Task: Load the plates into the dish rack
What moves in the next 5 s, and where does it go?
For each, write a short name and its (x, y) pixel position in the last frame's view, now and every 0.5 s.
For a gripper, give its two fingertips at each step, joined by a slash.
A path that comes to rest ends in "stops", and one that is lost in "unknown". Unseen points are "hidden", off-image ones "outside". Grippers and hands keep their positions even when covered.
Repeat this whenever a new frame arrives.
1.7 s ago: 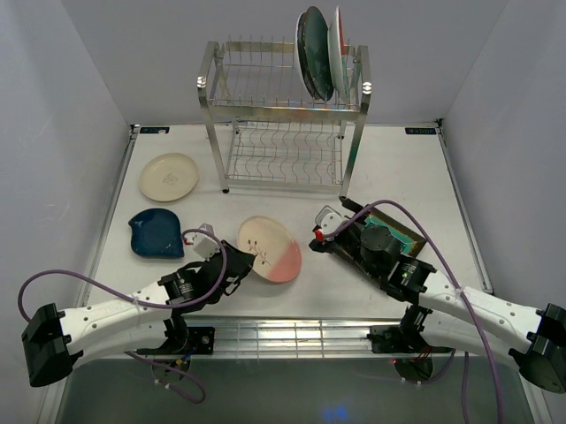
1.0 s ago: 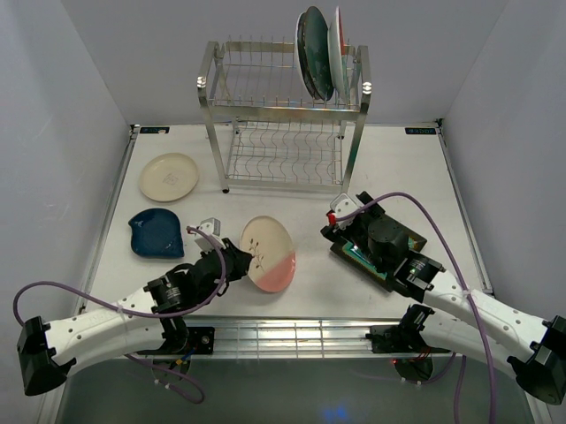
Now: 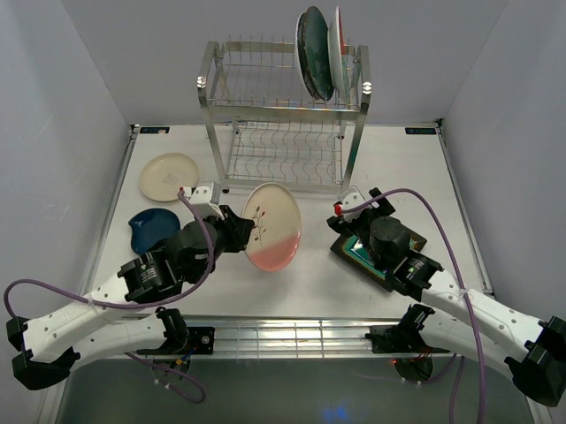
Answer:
cream and pink round plate: (272, 227) (272, 200) (273, 163) (270, 119) (257, 89) (249, 82) (250, 77) (256, 74) (257, 72) (257, 67) (257, 66)
robot's left gripper: (247, 220)/(251, 220) (243, 187)/(249, 187) (246, 138)/(252, 138) (240, 87)/(248, 86) (222, 58)/(229, 56) (213, 51)/(219, 49) (220, 48)/(225, 46) (224, 44)/(230, 42) (230, 46)/(236, 44) (226, 41)/(232, 39) (226, 40)/(232, 37)

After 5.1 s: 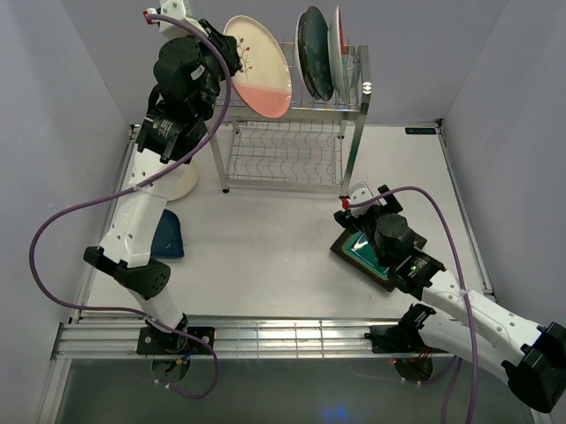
cream and pink round plate: (257, 66) (265, 66) (281, 62) (285, 58) (284, 56) stops
robot's left gripper: (226, 40)/(232, 37) (235, 40)/(241, 38) (262, 35)/(268, 33) (266, 34)/(272, 32) (263, 30)/(269, 28) (266, 28)/(272, 26) (269, 27)/(275, 25) (270, 26)/(283, 22) (276, 33)/(293, 29) (264, 39)/(296, 31) (235, 55)/(267, 44)

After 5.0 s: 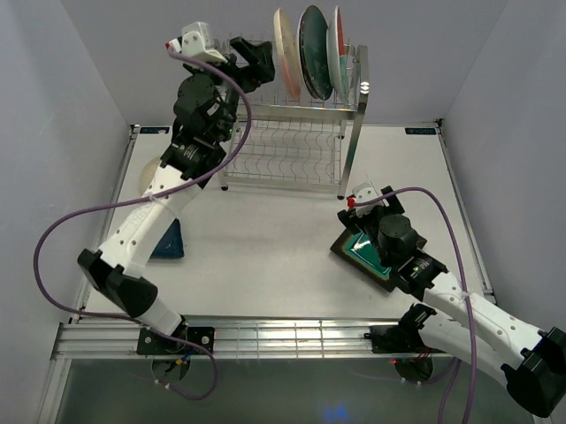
square teal plate with brown rim: (378, 246) (378, 246) (378, 246) (378, 246) (378, 246) (378, 246) (378, 246) (379, 246) (379, 244) (376, 244) (366, 247)
robot's left gripper: (234, 55)/(267, 44) (219, 129)/(247, 122) (237, 192)/(260, 186) (249, 209)/(268, 203) (254, 216)/(272, 209) (252, 220)/(269, 214) (254, 228)/(270, 222) (256, 229)/(272, 222) (256, 230)/(272, 223) (260, 234)/(275, 226) (277, 242)/(290, 235)
robot's right gripper: (352, 205)/(380, 190) (350, 198)/(378, 185) (348, 217)/(372, 198) (348, 254)/(366, 229) (342, 270)/(354, 244) (348, 269)/(359, 246) (348, 264)/(354, 251) (350, 263)/(355, 252) (351, 261)/(354, 256) (350, 260)/(352, 256) (343, 261)/(344, 258)

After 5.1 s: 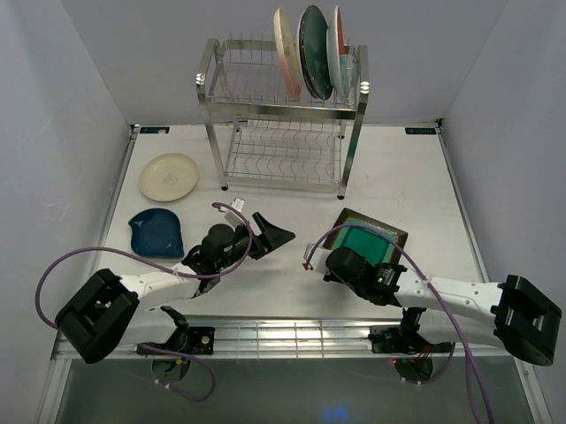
square teal plate with brown rim: (364, 247) (358, 250) (352, 252) (350, 253) (349, 254) (348, 254) (348, 255) (348, 255) (343, 255) (334, 255) (313, 251)
robot's left gripper: (280, 242)/(293, 235) (294, 248)/(307, 239) (306, 254)/(318, 242) (312, 260)/(322, 245) (317, 264)/(325, 249) (321, 260)/(324, 251) (321, 261)/(322, 257) (323, 264)/(324, 261) (318, 268)/(320, 267) (306, 266)/(307, 265) (283, 264)/(284, 263)
robot's right gripper: (342, 262)/(343, 259) (335, 264)/(336, 262) (333, 265)/(333, 263) (331, 266)/(331, 265) (330, 267)/(330, 266) (329, 269)/(329, 268) (329, 271)/(330, 270) (331, 276)/(332, 272) (325, 284)/(327, 266) (325, 282)/(330, 257) (322, 273)/(331, 247)

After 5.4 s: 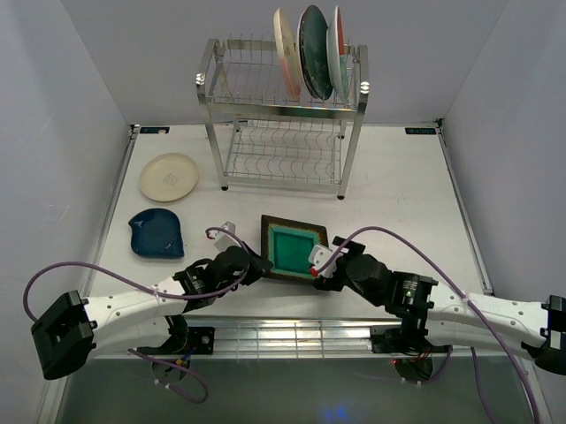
square teal plate with brown rim: (295, 249) (288, 250) (273, 250) (267, 247) (258, 226) (248, 205) (244, 167) (240, 137) (233, 113) (234, 90) (239, 78)
robot's left gripper: (269, 263)/(270, 262) (261, 260)/(263, 260) (248, 259)/(250, 259) (244, 255)/(246, 255) (238, 234)/(240, 234) (215, 211)/(217, 211) (209, 167)/(211, 167) (211, 129)/(214, 129) (195, 110)/(198, 109) (203, 77)/(206, 77) (216, 53)/(219, 52)
robot's right gripper: (322, 267)/(334, 241) (320, 253)/(340, 227) (325, 234)/(349, 215) (336, 217)/(363, 202) (338, 214)/(366, 200) (343, 212)/(371, 199) stops

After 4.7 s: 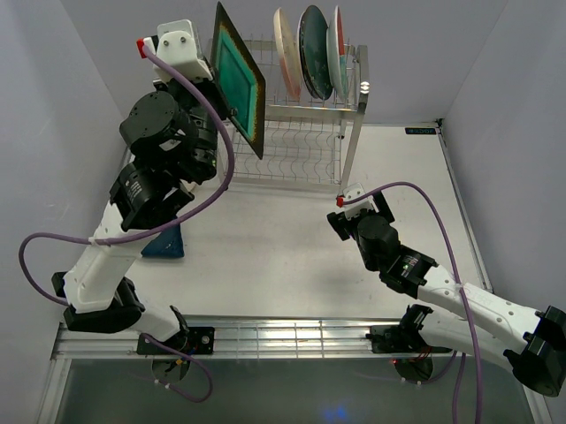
square teal plate with brown rim: (237, 81) (239, 78) (241, 79) (240, 73) (247, 64) (250, 54) (253, 52) (255, 50) (257, 48) stops
robot's left gripper: (208, 67)/(212, 66) (219, 51)/(222, 51) (213, 45)/(216, 44) (208, 39)/(210, 38) (215, 29)/(218, 29) (219, 17)/(222, 17) (221, 5)/(224, 4) outside outside stops

